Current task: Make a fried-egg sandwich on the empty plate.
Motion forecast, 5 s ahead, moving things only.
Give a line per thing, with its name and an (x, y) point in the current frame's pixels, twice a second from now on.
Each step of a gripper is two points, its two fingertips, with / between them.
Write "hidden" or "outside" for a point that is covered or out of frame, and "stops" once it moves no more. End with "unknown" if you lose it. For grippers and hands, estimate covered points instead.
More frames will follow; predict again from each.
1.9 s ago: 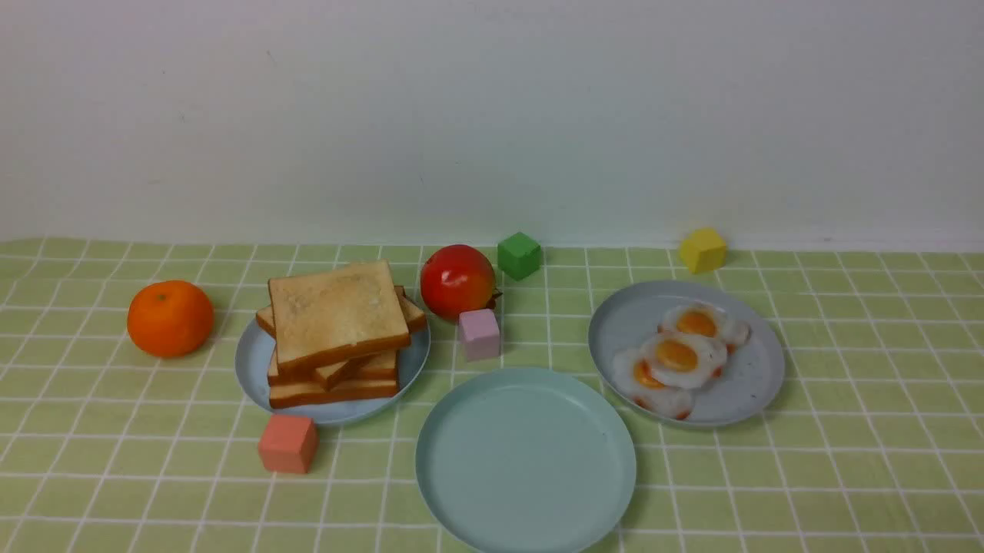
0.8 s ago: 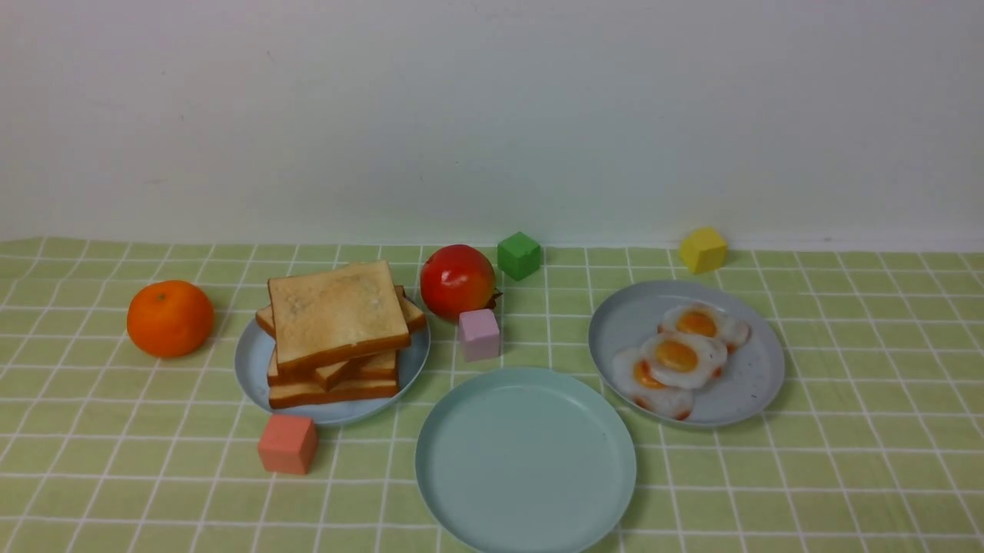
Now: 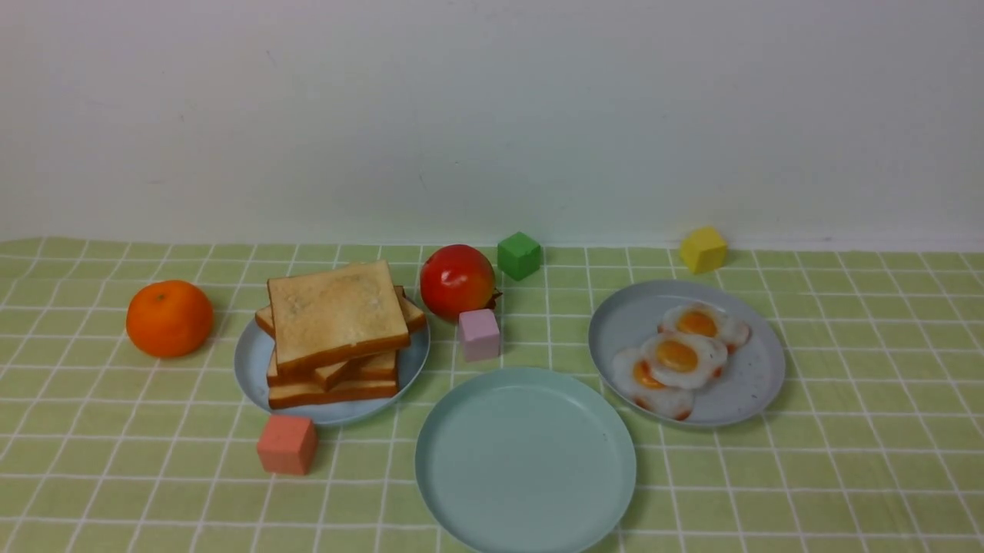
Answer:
toast slice: (338, 315) (338, 315) (338, 315) (338, 315) (340, 315) (338, 305) (387, 312) (492, 381) (520, 431) (524, 452) (524, 461)
robot's left gripper: outside outside (140, 363)/(152, 353) (249, 351)/(266, 338) (274, 367)/(316, 335) (293, 358)/(309, 346) (286, 276)/(295, 269) (455, 420)/(465, 413) (471, 478)/(480, 471) (462, 501)/(505, 467) (433, 442)/(493, 413)
robot's right gripper: outside outside outside (771, 361)/(799, 358) (686, 365)/(727, 333) (686, 375)/(720, 344) (688, 378)/(718, 348) (702, 342)/(738, 313) (702, 341)/(738, 312) (698, 288)/(736, 267) (689, 283)/(728, 262)

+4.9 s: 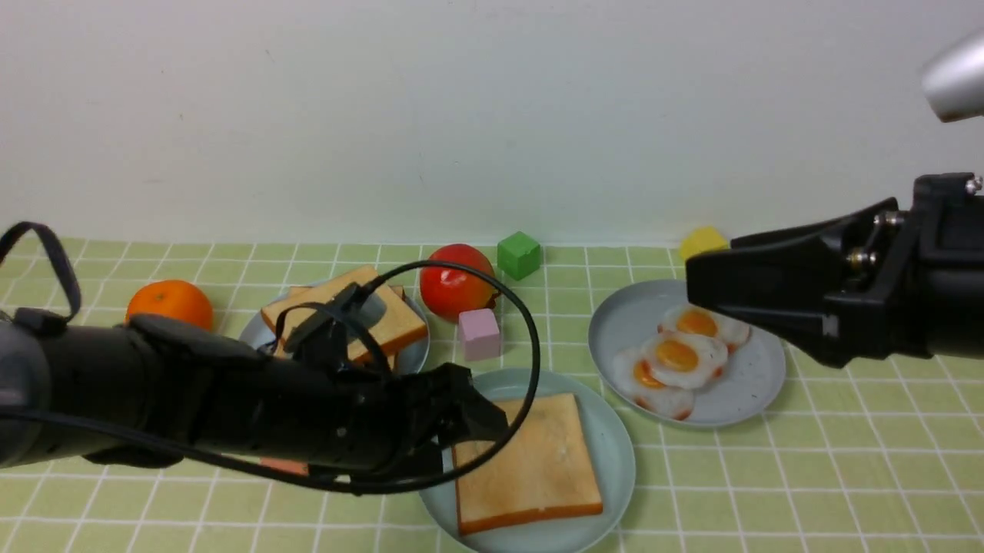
fried egg: (683, 358) (683, 358) (683, 358) (683, 358) (683, 358) (679, 360) (676, 366) (675, 367) (672, 365) (669, 363) (639, 359)
robot's left gripper: (446, 461)/(504, 428) (385, 335)/(441, 338) (494, 307)/(494, 307) (491, 309)/(491, 309) (485, 316)/(485, 316) (461, 332)/(461, 332) (439, 343)/(439, 343) (438, 343)/(438, 343) (435, 347)/(436, 347) (433, 348)/(435, 349) (396, 329)/(399, 330)
robot's right gripper: (694, 281)/(733, 260) (728, 297)/(774, 311) (731, 333)/(769, 362) (721, 329)/(754, 360) (714, 348)/(738, 376) (725, 367)/(725, 367) (727, 342)/(729, 344) (695, 345)/(720, 370) (691, 351)/(708, 367) (700, 359)/(701, 360) (697, 328)/(698, 329)

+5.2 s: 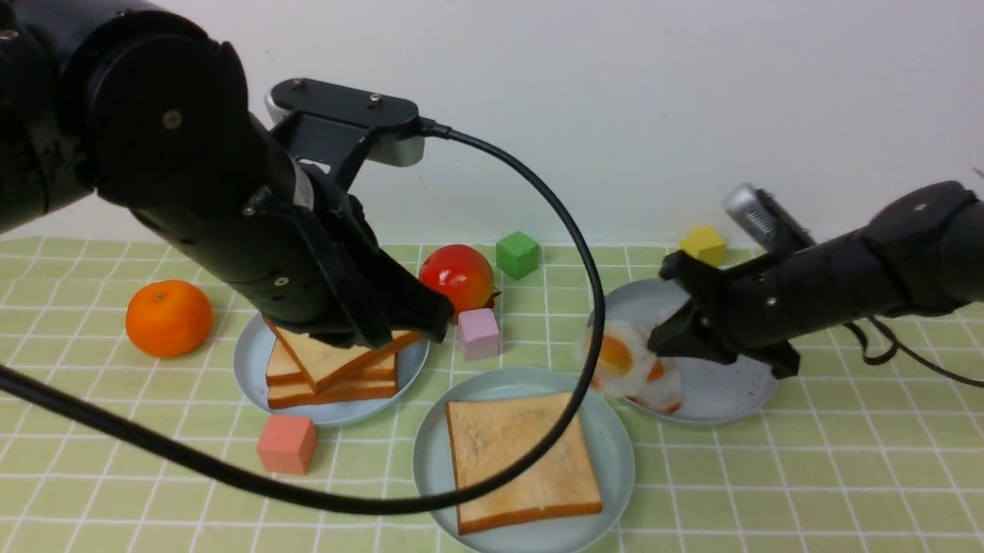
toast slice: (344, 327) (344, 327) (344, 327) (344, 327) (345, 327) (347, 325) (349, 324) (352, 312) (387, 285) (472, 389) (512, 433)
toast slice: (335, 336) (335, 336) (335, 336) (335, 336) (336, 336) (338, 335) (339, 333) (320, 324) (261, 302) (277, 305) (283, 306)
fried egg: (620, 356) (514, 423) (504, 441) (504, 441) (504, 441) (504, 441) (504, 441) (504, 441) (504, 441) hidden hidden
robot's left gripper: (373, 328)/(376, 329) (251, 359)/(256, 360) (221, 340)/(226, 341) (201, 318)/(205, 315) (225, 299)/(258, 270) (246, 330)/(279, 301) (279, 329)/(296, 311) (270, 287)/(278, 280) (337, 240)/(345, 235) (429, 333)/(438, 329) (445, 387)/(461, 380)
robot's right gripper: (655, 342)/(656, 343) (540, 401)/(542, 402) (543, 344)/(586, 342) (687, 315)/(739, 292) (706, 396)/(754, 365) (561, 421)/(599, 355) (603, 404)/(603, 404) (622, 417)/(623, 417) (720, 420)/(721, 420) (729, 424)/(732, 423) (731, 421)/(736, 419)

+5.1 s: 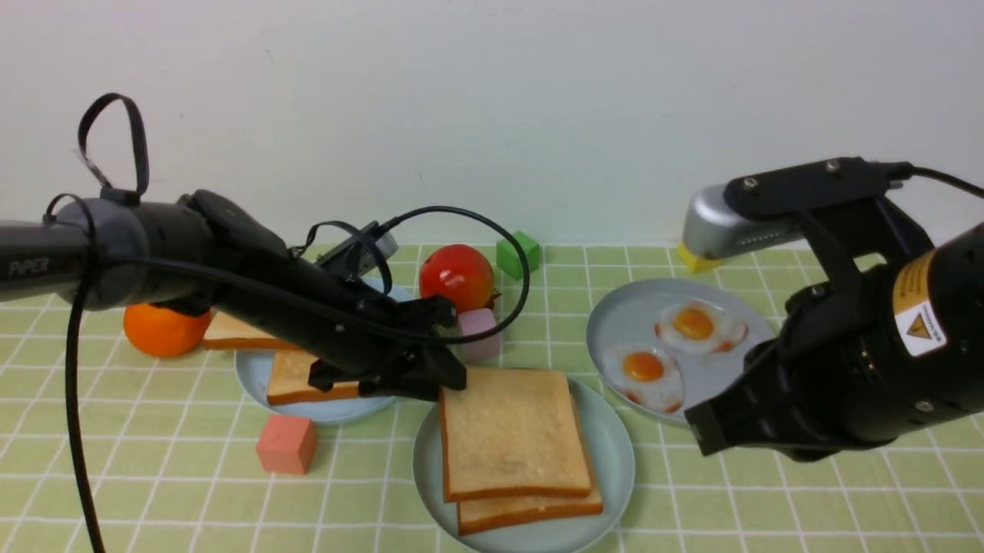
toast slice: (514, 433) (512, 452) stops
robot's left gripper: (442, 391)/(465, 380) (407, 392)/(466, 365) (183, 339)/(251, 326) outside outside outside outside stops
robot's right gripper: (731, 422)/(736, 420) (742, 409)/(751, 407) (836, 417)/(847, 410) (934, 528)/(945, 515) (933, 537)/(946, 522) (932, 538)/(947, 521) (931, 540)/(948, 521) (932, 539)/(950, 518) outside outside outside

